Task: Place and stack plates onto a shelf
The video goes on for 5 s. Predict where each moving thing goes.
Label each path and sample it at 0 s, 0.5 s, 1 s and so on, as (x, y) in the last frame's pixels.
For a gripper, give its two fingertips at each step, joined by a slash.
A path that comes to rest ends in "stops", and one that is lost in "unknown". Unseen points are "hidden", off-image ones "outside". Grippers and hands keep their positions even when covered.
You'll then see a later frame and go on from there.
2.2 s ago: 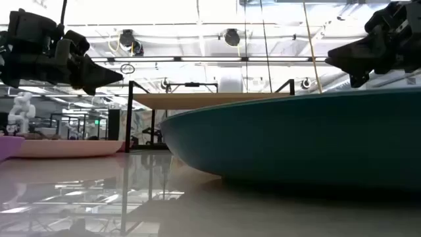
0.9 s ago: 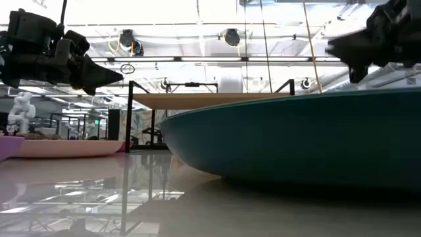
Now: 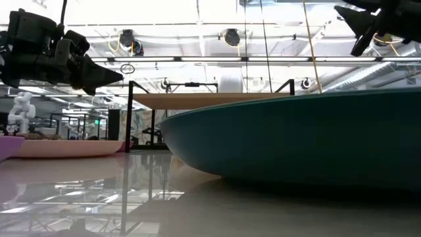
robot's right gripper: (336, 8)/(332, 16) (330, 13)/(327, 21) (312, 38)/(310, 42) (304, 52)/(303, 54) (320, 78)/(320, 78) (320, 105)/(322, 104) (318, 134)/(321, 132) (315, 148)/(318, 147) (311, 129)/(314, 129) (322, 152)/(324, 151) (319, 138)/(319, 138)

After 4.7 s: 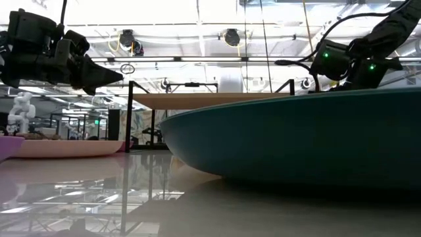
dark olive plate: hidden hidden (295, 78) (256, 78) (251, 85) stops
robot's left gripper: (124, 78)/(123, 78) (124, 78)/(123, 78) (124, 78)/(123, 78) (124, 78)/(123, 78) (124, 78)/(123, 78) (124, 78)/(123, 78) (124, 78)/(123, 78) (124, 78)/(123, 78) (124, 77)/(124, 77) (126, 71)/(126, 70) (128, 41)/(128, 40)
robot's right gripper: (322, 150)/(324, 149) (312, 115)/(312, 115) (272, 32)/(272, 32) (243, 67)/(243, 67) (242, 73)/(242, 73) (242, 59)/(242, 59) (283, 41)/(283, 41) (301, 57)/(301, 58) (304, 53)/(303, 54) (306, 43)/(305, 44) (306, 46)/(306, 47)

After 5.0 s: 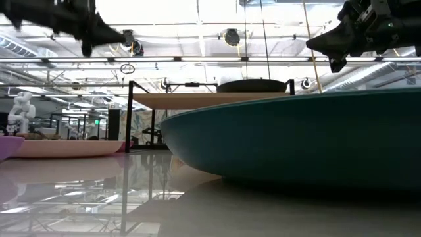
robot's left gripper: (128, 41)/(128, 40) (90, 86)/(91, 86) (83, 120)/(83, 120) (79, 130)/(80, 131) (75, 138)/(76, 140) (66, 123)/(68, 126) (67, 124)/(68, 126) (82, 126)/(85, 126) (65, 141)/(72, 143) (68, 141)/(75, 143) (77, 138)/(81, 141)

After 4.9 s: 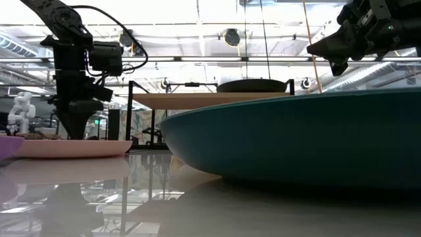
dark olive plate: (252, 86) (252, 86) (252, 86) (252, 86) (252, 86) (252, 86) (239, 86) stops
magenta plate: hidden hidden hidden (167, 36) (214, 30) (249, 56) (236, 69) (236, 78) (236, 83) stops
robot's left gripper: (75, 139)/(80, 141) (69, 149)/(73, 153) (92, 123)/(92, 123) (143, 54)/(143, 54) (217, 29)/(217, 29) (244, 55)/(244, 55) (229, 70)/(229, 70) (234, 65)/(234, 65) (233, 47)/(235, 47) (211, 47)/(215, 45) (189, 84)/(195, 84)
robot's right gripper: (307, 52)/(306, 53) (307, 52)/(306, 53) (307, 52)/(306, 53) (307, 45)/(306, 46) (321, 11)/(320, 12) (322, 13)/(321, 15) (322, 15)/(321, 16) (322, 17)/(321, 18) (321, 21)/(320, 23) (320, 30)/(319, 31) (319, 31)/(319, 32)

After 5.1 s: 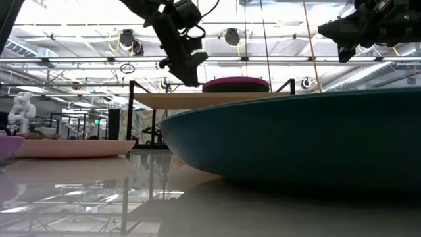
robot's left gripper: (192, 86)/(197, 86) (202, 88)/(207, 88) (195, 70)/(201, 70) (188, 44)/(195, 44) (187, 26)/(192, 20) stops
robot's right gripper: (319, 32)/(318, 33) (318, 33)/(318, 34) (318, 38)/(318, 39) (319, 44)/(318, 45) (310, 24)/(309, 26) (307, 66)/(306, 66) (341, 99)/(339, 101) (342, 138)/(331, 138) (345, 153)/(334, 151) (337, 138)/(337, 138) (324, 96)/(324, 96)

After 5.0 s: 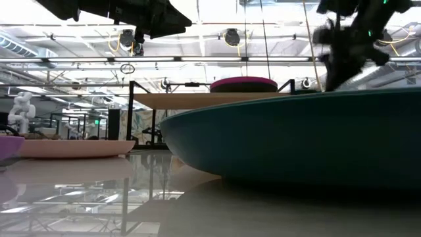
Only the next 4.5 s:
dark grey plate: (316, 101) (257, 11) (234, 56) (237, 64) (241, 72) (244, 80) stops
robot's left gripper: (187, 29)/(192, 23) (187, 29)/(192, 23) (186, 29)/(192, 23) (187, 28)/(192, 22) (189, 26)/(193, 19) (197, 12)/(198, 1) (205, 79)/(206, 75) (185, 131)/(172, 136) (188, 155)/(184, 158) (219, 33)/(219, 33)
robot's right gripper: (324, 96)/(324, 96) (276, 10)/(276, 10) (257, 52)/(257, 52) (264, 65)/(265, 65) (266, 37)/(268, 39) (287, 9)/(286, 12) (311, 10)/(307, 15) (310, 15)/(307, 19) stops

